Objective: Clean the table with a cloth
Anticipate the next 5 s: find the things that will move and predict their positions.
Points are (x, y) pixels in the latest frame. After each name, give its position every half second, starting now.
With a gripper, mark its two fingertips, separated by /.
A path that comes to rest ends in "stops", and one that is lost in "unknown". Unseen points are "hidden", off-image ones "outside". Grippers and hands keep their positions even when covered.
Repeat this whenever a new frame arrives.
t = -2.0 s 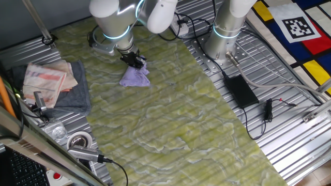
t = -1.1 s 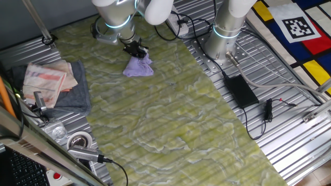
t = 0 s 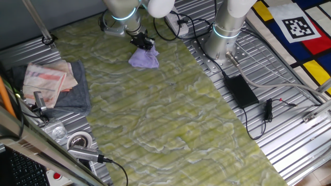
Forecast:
purple cloth: (144, 56) (146, 54) (148, 51) (145, 52) (139, 55) (136, 57) (134, 57) (134, 57) (134, 57) (132, 57) (126, 57)
gripper: (148, 52)/(148, 52) (151, 49)/(150, 49) (153, 47)/(153, 47) (148, 49)/(147, 49) (141, 52)/(141, 52) (138, 54)/(138, 54) (137, 55)/(137, 55) (137, 55)/(137, 55) (137, 55)/(137, 55) (136, 55)/(135, 55) (126, 55)/(126, 54)

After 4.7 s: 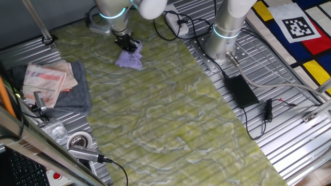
purple cloth: (130, 56) (123, 57) (117, 58) (115, 59) (115, 60) (115, 60) (114, 59) (110, 59) (106, 57) (111, 60) (116, 63)
gripper: (133, 54)/(133, 54) (125, 54)/(124, 54) (118, 56)/(118, 56) (116, 56)/(116, 56) (117, 57)/(116, 57) (117, 58)/(116, 57) (117, 58)/(116, 57) (111, 56)/(110, 56) (105, 52)/(104, 52) (109, 55)/(108, 54) (118, 59)/(117, 59)

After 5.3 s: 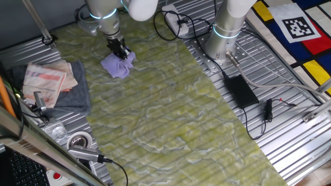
purple cloth: (118, 64) (120, 65) (120, 65) (120, 65) (121, 66) (130, 74) (137, 80) (138, 82) (138, 82) stops
gripper: (124, 62)/(123, 62) (125, 63)/(125, 62) (126, 63)/(125, 62) (126, 62)/(125, 62) (129, 65)/(128, 65) (137, 74)/(136, 74) (143, 81)/(142, 80) (143, 84)/(142, 84) (133, 79)/(133, 79) (130, 75)/(130, 75) (133, 75)/(133, 74)

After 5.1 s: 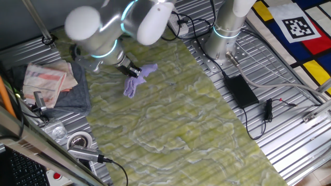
purple cloth: (138, 79) (132, 72) (125, 65) (129, 74) (132, 78) (133, 79) (133, 81) (134, 83) (146, 95) (154, 103) (156, 105)
gripper: (135, 76)/(134, 75) (130, 70)/(130, 70) (119, 61)/(119, 61) (124, 69)/(124, 69) (128, 75)/(128, 74) (129, 75)/(128, 75) (129, 75)/(128, 75) (133, 79)/(132, 79) (149, 95)/(148, 94) (151, 97)/(151, 97) (151, 97)/(150, 97)

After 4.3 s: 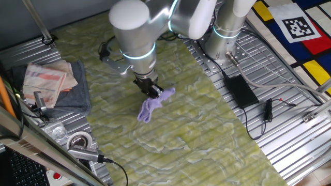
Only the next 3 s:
purple cloth: (154, 103) (156, 104) (158, 106) (159, 107) (161, 110) (165, 117) (168, 121)
gripper: (152, 98)/(151, 98) (151, 97)/(150, 97) (151, 97)/(151, 97) (157, 103)/(157, 102) (158, 104)/(157, 102) (160, 104)/(153, 99) (152, 93)/(144, 88)

